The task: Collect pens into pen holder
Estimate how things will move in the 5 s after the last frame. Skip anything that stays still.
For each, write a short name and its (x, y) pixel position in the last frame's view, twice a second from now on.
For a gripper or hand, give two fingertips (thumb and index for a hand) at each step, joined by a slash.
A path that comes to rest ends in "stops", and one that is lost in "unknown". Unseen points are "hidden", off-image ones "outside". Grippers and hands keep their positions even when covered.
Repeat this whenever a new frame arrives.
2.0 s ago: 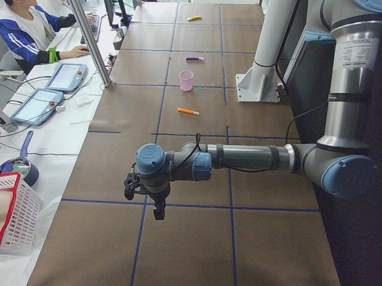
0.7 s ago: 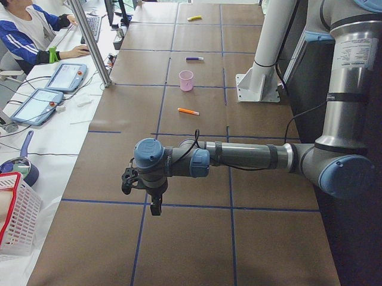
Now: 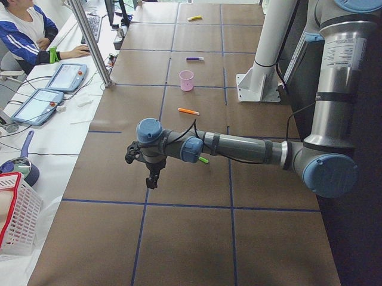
green pen: (197, 157) (197, 157) (197, 157) (197, 157) (197, 157) (197, 157) (197, 157) (197, 157) (197, 157) (195, 151) (190, 136)
hand on the left: (85, 47)/(90, 50) (85, 47)/(90, 50) (70, 49)/(74, 52) (46, 53)/(50, 57) (36, 58)/(39, 61) (33, 62)/(35, 65) outside outside (35, 49)/(39, 51) (39, 45)/(43, 47) (46, 38)/(50, 40)
hand on the right: (39, 42)/(40, 47) (37, 39)/(37, 45) (39, 40)/(40, 45) (45, 42)/(46, 46) outside outside outside outside (41, 39)/(43, 45) (43, 37)/(45, 42) (46, 32)/(49, 37)
robot's left gripper: (155, 186)/(163, 168) (162, 163)/(172, 149) (166, 156)/(177, 144) (168, 156)/(179, 144) (175, 158)/(184, 146) (183, 157)/(192, 144) (187, 157)/(195, 145) (190, 158)/(197, 147) (191, 158)/(197, 149) (193, 155)/(195, 153) (184, 137)/(186, 134)

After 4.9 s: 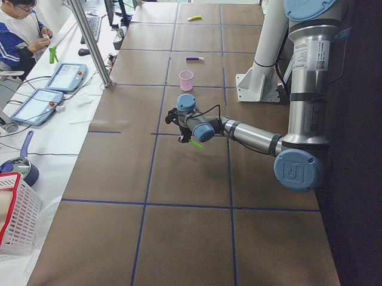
green pen: (192, 142) (180, 105) (172, 76) (176, 64) (179, 65) (180, 68) (180, 72) (183, 77) (186, 80) hidden hidden
hand on the left: (46, 39)/(50, 41) (47, 36)/(51, 38) (48, 35)/(52, 37) (49, 37)/(54, 39) (49, 35)/(53, 37) (49, 34)/(53, 37) (49, 34)/(53, 37) (47, 33)/(52, 35) (33, 24)/(37, 23) (22, 17)/(25, 14) (23, 17)/(27, 15)
hand on the right: (46, 32)/(49, 37) (47, 33)/(51, 36) (48, 33)/(52, 36) (48, 33)/(51, 36) (48, 32)/(51, 36) (48, 32)/(52, 35) (48, 32)/(52, 35) (47, 32)/(51, 34) (43, 34)/(45, 38) (38, 37)/(39, 42) (38, 37)/(37, 41)
robot's left gripper: (187, 142)/(188, 139) (172, 104)/(173, 102) (167, 74)/(168, 72) (171, 62)/(173, 60) (177, 62)/(178, 60) (176, 65)/(177, 63) (175, 70)/(177, 68) (175, 72)/(180, 65) (175, 68)/(183, 58) (166, 74)/(175, 63) (166, 89)/(174, 78)
robot's right gripper: (189, 1)/outside (188, 1)/outside (187, 1)/outside (187, 0)/outside (187, 0)/outside outside outside outside (187, 0)/outside (187, 6)/(186, 2) (190, 14)/(187, 10)

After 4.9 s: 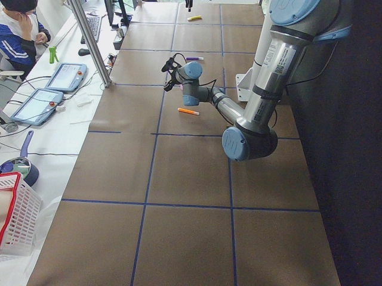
yellow pen: (195, 18) (195, 18) (195, 18) (195, 18) (195, 18) (195, 18) (194, 18) (193, 17) (185, 17) (176, 17) (167, 18)
hand on the left: (22, 17)/(25, 14) (31, 18)/(35, 16) (40, 18)/(44, 18) (44, 21)/(49, 22) (48, 24)/(54, 26) (51, 27)/(57, 28) (52, 28)/(58, 25) (54, 30)/(60, 30) stops
hand on the right: (37, 38)/(36, 42) (41, 33)/(42, 35) (46, 29)/(49, 29) (47, 29)/(50, 27) (48, 28)/(52, 26) (49, 28)/(53, 25) (50, 29)/(55, 27) (51, 29)/(56, 28) (59, 23)/(65, 22) (69, 17)/(75, 15) (79, 10)/(85, 8)
robot's left gripper: (165, 87)/(174, 76) (166, 93)/(175, 82) (166, 94)/(175, 83) (166, 95)/(174, 84) (167, 97)/(175, 86) (167, 98)/(175, 87) (167, 99)/(175, 88) (167, 100)/(175, 89) (169, 103)/(177, 92) (172, 107)/(179, 96) (178, 111)/(184, 101)
robot's right gripper: (189, 13)/(187, 9) (192, 18)/(189, 14) (194, 20)/(190, 16) (193, 20)/(190, 16) (192, 21)/(189, 17) (192, 21)/(190, 18) (191, 20)/(190, 19) (190, 20)/(189, 19) (183, 16)/(182, 15) (170, 9)/(170, 8) (162, 13)/(161, 13)

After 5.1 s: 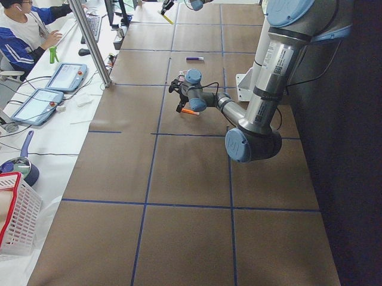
yellow pen: (166, 18) (169, 32) (173, 44) (180, 55) (186, 65) (186, 71) (186, 76) (186, 78) (186, 80) hidden hidden
hand on the left: (54, 32)/(60, 31) (54, 33)/(60, 31) (54, 33)/(60, 32) (54, 33)/(60, 32) (54, 33)/(60, 32) (54, 33)/(60, 32) (54, 33)/(60, 32) (55, 33)/(60, 33) (55, 33)/(60, 33) (53, 35)/(58, 35) (51, 37)/(55, 38)
hand on the right: (81, 9)/(87, 7) (82, 10)/(89, 9) (83, 11)/(90, 10) (83, 11)/(90, 11) (84, 11)/(90, 11) (84, 11)/(91, 11) (82, 12)/(89, 12) (72, 16)/(78, 16) (62, 19)/(67, 20) outside outside
robot's right gripper: (161, 16)/(161, 16) (163, 29)/(162, 28) (167, 40)/(166, 40) (174, 53)/(173, 53) (181, 62)/(180, 61) (180, 67)/(179, 66) (180, 70)/(178, 67) (183, 67)/(178, 61) (181, 60)/(177, 54) (180, 58)/(176, 52) (180, 57)/(176, 52)

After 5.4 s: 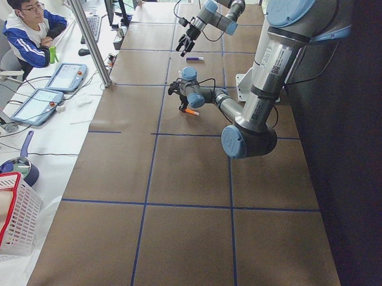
orange pen: (189, 111) (184, 99) (179, 87) (177, 77) (178, 72) (180, 68) (181, 67) (182, 69) (183, 72) (185, 76) (186, 80)
hand on the right: outside outside outside (58, 17)/(62, 18) (56, 25)/(59, 26) (53, 32)/(56, 34) (52, 35)/(55, 37) stops
robot's left gripper: (184, 112)/(185, 110) (184, 108)/(185, 106) (178, 92)/(179, 90) (170, 73)/(171, 71) (173, 65)/(175, 63) (178, 65)/(179, 62) (176, 60)/(178, 58) (175, 64)/(177, 62) (177, 67)/(179, 66) (177, 67)/(183, 61) (172, 63)/(181, 53)
robot's right gripper: (180, 56)/(176, 51) (180, 56)/(176, 51) (181, 51)/(177, 45) (184, 43)/(183, 37) (186, 43)/(185, 37) stops

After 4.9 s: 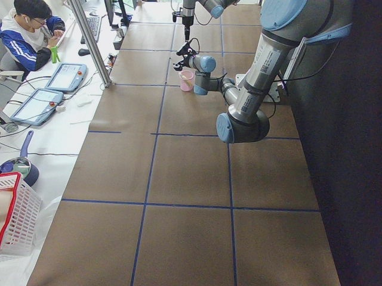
purple pen: hidden hidden hidden (195, 59) (195, 59) (195, 59) (195, 59) (195, 58) (192, 53) (188, 50) (185, 52)
hand on the left: (54, 38)/(59, 38) (54, 38)/(59, 38) (54, 38)/(59, 38) (54, 38)/(59, 38) (53, 36)/(59, 36) (45, 45)/(50, 46) (37, 55)/(40, 57) (30, 65)/(32, 69) outside outside outside
hand on the right: (55, 34)/(57, 37) (55, 34)/(57, 37) (55, 34)/(57, 37) (55, 34)/(57, 37) (53, 32)/(56, 36) outside outside (35, 60)/(32, 64) stops
robot's left gripper: (174, 64)/(183, 54) (162, 63)/(172, 52) (152, 78)/(162, 66) (149, 89)/(160, 77) (149, 92)/(160, 80) (148, 92)/(160, 81) (148, 92)/(159, 82) (149, 92)/(159, 82) (147, 93)/(157, 83) (144, 108)/(155, 97) (140, 126)/(152, 114)
robot's right gripper: (186, 45)/(186, 39) (189, 51)/(190, 44) (188, 56)/(189, 49) (188, 61)/(188, 54) (188, 62)/(188, 56) (188, 62)/(188, 56) (188, 62)/(188, 58) (188, 60)/(188, 59) (185, 56)/(185, 55) (176, 44)/(176, 43) (175, 47)/(175, 46)

